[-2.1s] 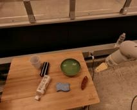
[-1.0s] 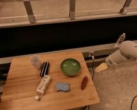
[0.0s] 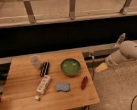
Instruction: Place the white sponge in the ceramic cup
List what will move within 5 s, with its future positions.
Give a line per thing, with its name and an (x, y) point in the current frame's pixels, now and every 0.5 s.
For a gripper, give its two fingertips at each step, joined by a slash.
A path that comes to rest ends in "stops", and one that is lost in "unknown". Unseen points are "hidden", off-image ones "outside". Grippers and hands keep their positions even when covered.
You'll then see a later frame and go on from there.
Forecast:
robot's right gripper: (95, 71)/(104, 64) (97, 70)/(105, 62) (88, 71)/(94, 60) (78, 74)/(83, 61) (78, 74)/(82, 61) (70, 76)/(72, 62) (62, 83)/(63, 69) (62, 83)/(63, 69) (63, 88)/(64, 74) (61, 91)/(61, 78) (57, 92)/(56, 79)

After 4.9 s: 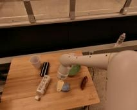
blue sponge: (63, 87) (63, 87) (63, 87) (63, 87) (63, 88) (63, 84) (63, 73) (53, 64) (50, 62) (48, 61) (37, 58)
robot's right gripper: (57, 91)/(56, 79) (57, 93)/(57, 82) (58, 93)/(57, 83) (58, 90)/(58, 87) (57, 90)/(57, 87) (59, 81)/(59, 78) (59, 69)/(59, 66) (48, 59)/(49, 57) (48, 59)/(48, 56) (45, 57)/(45, 55) (33, 54)/(33, 52)

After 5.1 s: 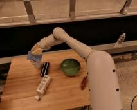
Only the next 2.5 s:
blue sponge: (34, 57) (31, 56) (29, 56) stops
robot's right gripper: (31, 54)/(31, 51) (28, 52)/(27, 50) (27, 53)/(26, 50) (27, 52)/(27, 49) (27, 51)/(27, 49) (27, 55)/(26, 46)

